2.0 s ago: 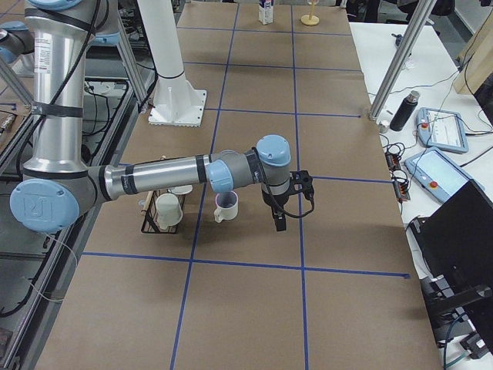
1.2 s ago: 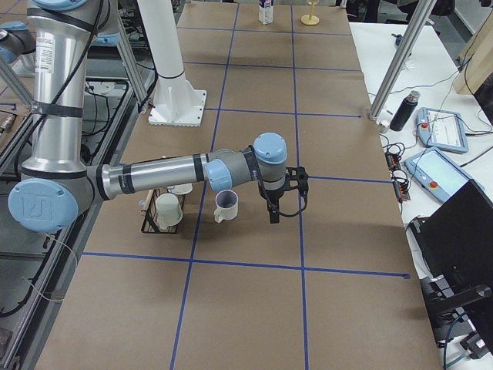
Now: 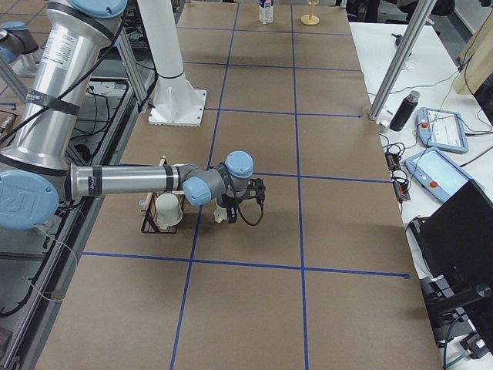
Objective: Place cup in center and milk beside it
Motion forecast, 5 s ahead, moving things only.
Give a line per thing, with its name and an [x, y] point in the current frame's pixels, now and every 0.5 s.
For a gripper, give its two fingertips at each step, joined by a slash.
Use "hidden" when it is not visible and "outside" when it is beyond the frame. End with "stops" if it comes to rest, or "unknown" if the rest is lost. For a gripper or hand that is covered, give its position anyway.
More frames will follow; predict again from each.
white mug with dark interior: [226, 206] [229, 198] [234, 189] [254, 156] [274, 124] [287, 104] stops
robot's right gripper: [229, 200]/[230, 220] [229, 207]/[229, 213] [248, 173]/[248, 174] [270, 115]/[270, 116] [283, 103]/[283, 104] [288, 96]/[286, 101] [292, 89]/[287, 102] [290, 91]/[285, 105] [288, 92]/[283, 106] [287, 95]/[281, 109] [283, 100]/[278, 114]

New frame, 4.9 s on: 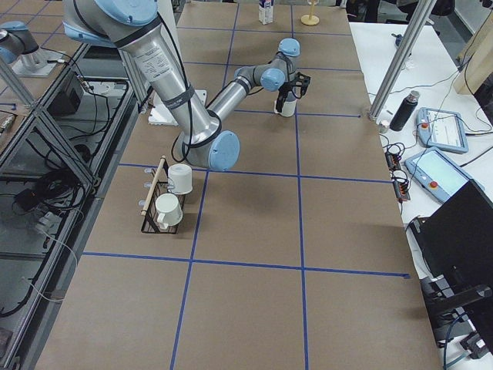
blue and white milk carton: [266, 11] [266, 11] [269, 11] [275, 10] [284, 16] [284, 41] [284, 67] [284, 77] [283, 81] stops
robot's left gripper: outside outside outside outside outside/[284, 2] [287, 23]/[287, 28] [286, 52]/[286, 57] [287, 63]/[286, 67] [285, 54]/[284, 63] [282, 21]/[278, 30] outside
robot's right gripper: [285, 98]/[280, 111] [278, 104]/[273, 118] [279, 104]/[273, 118] [277, 103]/[272, 118] [275, 108]/[269, 123] [271, 121]/[265, 137] [269, 134]/[263, 150] [268, 137]/[262, 153] [266, 145]/[261, 162] [267, 162]/[265, 180] [264, 176]/[262, 197]

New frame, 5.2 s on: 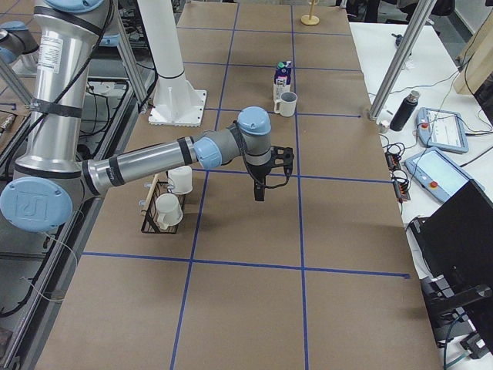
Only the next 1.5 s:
robot's right gripper: [263, 177]/[262, 199] [262, 177]/[262, 199] [262, 177]/[263, 199] [272, 188]/[273, 211]

